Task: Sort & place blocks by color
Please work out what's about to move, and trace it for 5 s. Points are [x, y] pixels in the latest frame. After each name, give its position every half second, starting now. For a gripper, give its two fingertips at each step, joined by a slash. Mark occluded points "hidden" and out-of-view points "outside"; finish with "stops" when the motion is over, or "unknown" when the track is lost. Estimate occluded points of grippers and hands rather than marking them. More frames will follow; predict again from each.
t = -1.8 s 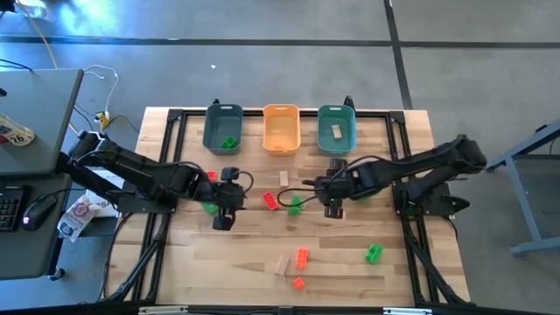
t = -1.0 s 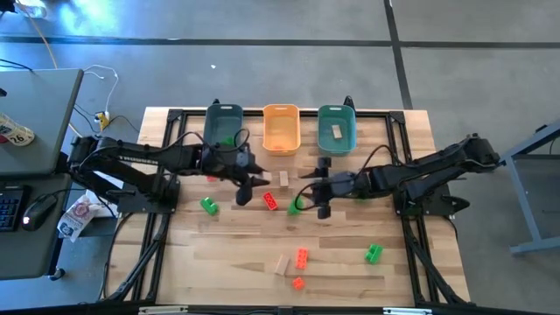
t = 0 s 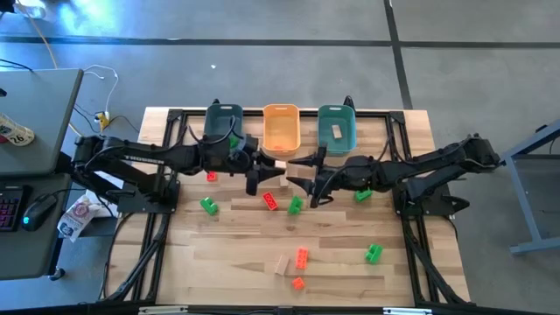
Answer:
small wooden cube: [280, 164] [284, 164] [287, 163] [289, 162] [292, 158] [296, 152] [306, 145] [318, 136] [330, 128] [336, 128] hidden
robot's left gripper: [284, 165]/[284, 170] [289, 164]/[289, 168] [294, 165]/[294, 169] [294, 164]/[294, 168] [293, 162]/[293, 168] [289, 158]/[291, 166] [282, 154]/[285, 163] [269, 149]/[273, 158] [264, 152]/[268, 161] stops
robot's right gripper: [287, 176]/[288, 162] [287, 176]/[288, 162] [286, 172]/[289, 158] [287, 168]/[288, 159] [288, 166]/[289, 157] [292, 157]/[295, 149] [306, 134]/[310, 127] [318, 122]/[324, 117] [332, 126]/[338, 122] [336, 134]/[342, 132] [333, 139]/[338, 136]

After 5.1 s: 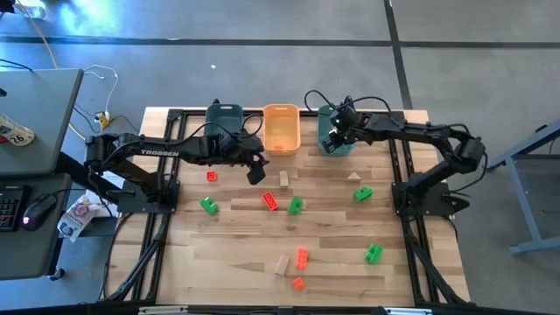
robot's left gripper: [264, 152]/[268, 161] [264, 152]/[268, 161] [264, 152]/[268, 161] [262, 153]/[266, 162] [261, 159]/[265, 168] [263, 171]/[266, 181] [263, 187]/[265, 197] [257, 206]/[260, 216] [252, 222]/[255, 232] [250, 228]/[253, 238] [251, 228]/[253, 238]
robot's right gripper: [332, 139]/[337, 136] [329, 140]/[334, 137] [329, 140]/[336, 135] [324, 137]/[332, 131] [319, 155]/[326, 148] [313, 184]/[318, 174] [314, 204]/[316, 194] [307, 224]/[305, 209] [304, 241]/[297, 226] [300, 249]/[291, 235] [302, 253]/[292, 240]

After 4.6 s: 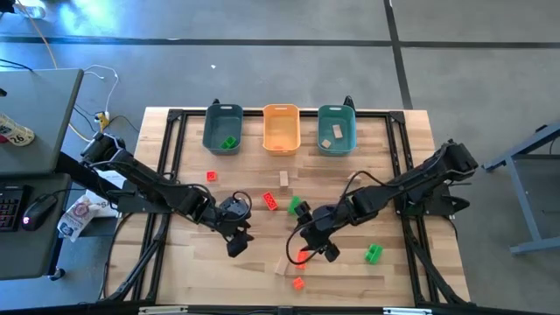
long orange brick: [302, 258] [302, 258] [301, 259] [300, 255] [298, 247] [296, 238] [290, 212] [284, 192] [287, 174] [286, 144] [285, 137]
robot's left gripper: [250, 228]/[253, 238] [251, 228]/[254, 237] [251, 227]/[254, 237] [251, 227]/[254, 237] [252, 227]/[254, 237] [255, 218]/[259, 227] [266, 203]/[271, 211] [272, 192]/[277, 199] [274, 185]/[279, 192] [270, 163]/[276, 172] [261, 144]/[268, 153]
robot's right gripper: [300, 249]/[292, 235] [303, 255]/[293, 243] [307, 261]/[296, 252] [308, 261]/[296, 253] [305, 259]/[300, 254] [303, 241]/[299, 235] [293, 212]/[292, 206] [290, 193]/[289, 187] [291, 174]/[291, 168] [288, 146]/[290, 140] [284, 127]/[287, 121]

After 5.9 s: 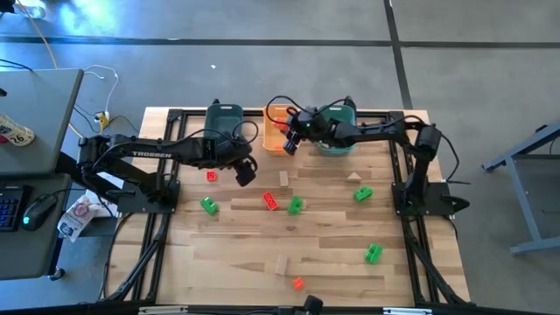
long orange brick: [283, 125] [284, 134] [284, 144] stops
green brick: [209, 206] [209, 206] [209, 206] [209, 206] hidden hidden hidden hidden hidden hidden [256, 174]
robot's left gripper: [245, 154]/[251, 162] [238, 169]/[241, 178] [231, 182]/[233, 192] [220, 191]/[217, 202] [215, 200]/[209, 210] [213, 200]/[207, 209] [210, 200]/[204, 209] [210, 204]/[207, 210] [215, 206]/[212, 211] [238, 200]/[235, 206] [255, 175]/[254, 181]
robot's right gripper: [282, 130]/[285, 126] [283, 135]/[286, 131] [283, 137]/[288, 131] [280, 134]/[285, 126] [275, 145]/[279, 137] [272, 154]/[276, 145] [271, 157]/[276, 148] [271, 157]/[275, 148] [283, 160]/[286, 149] [293, 160]/[296, 149] [294, 160]/[298, 150]

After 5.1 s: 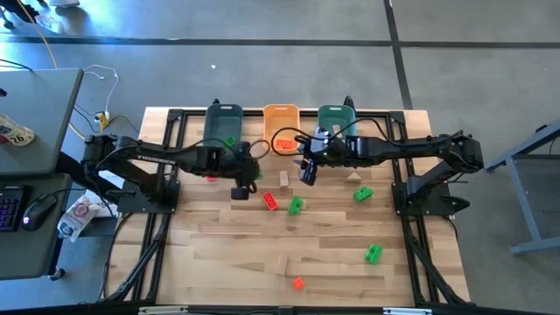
green brick: [256, 174] hidden hidden [226, 117] [227, 123] [227, 123] hidden hidden hidden [220, 123] [220, 123]
robot's left gripper: [256, 170]/[256, 176] [242, 132]/[244, 138] [225, 112]/[229, 116] [221, 118]/[226, 121] [222, 124]/[227, 128] [221, 123]/[228, 128] [222, 122]/[231, 129] [236, 135]/[242, 143] [246, 162]/[250, 172] [249, 188]/[251, 199] [247, 203]/[249, 215]
robot's right gripper: [294, 160]/[298, 150] [294, 160]/[298, 150] [294, 160]/[298, 151] [293, 166]/[297, 156] [294, 185]/[297, 175] [304, 193]/[308, 184] [309, 198]/[313, 189] [310, 197]/[314, 188] [314, 207]/[319, 197] [342, 225]/[344, 214] [350, 237]/[350, 226]

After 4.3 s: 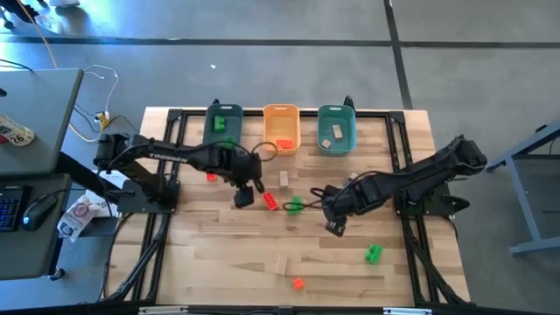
robot's left gripper: [249, 179]/[252, 190] [248, 198]/[250, 210] [245, 211]/[247, 223] [243, 216]/[245, 228] [244, 216]/[245, 228] [249, 203]/[250, 216] [253, 190]/[255, 203] stops
robot's right gripper: [330, 215]/[335, 205] [348, 235]/[348, 224] [350, 223]/[352, 211] [353, 203]/[356, 193] [353, 188]/[358, 179] [349, 181]/[355, 172] [352, 182]/[357, 173] [353, 182]/[358, 173] [352, 183]/[357, 176] [357, 182]/[359, 180] [354, 182]/[355, 181]

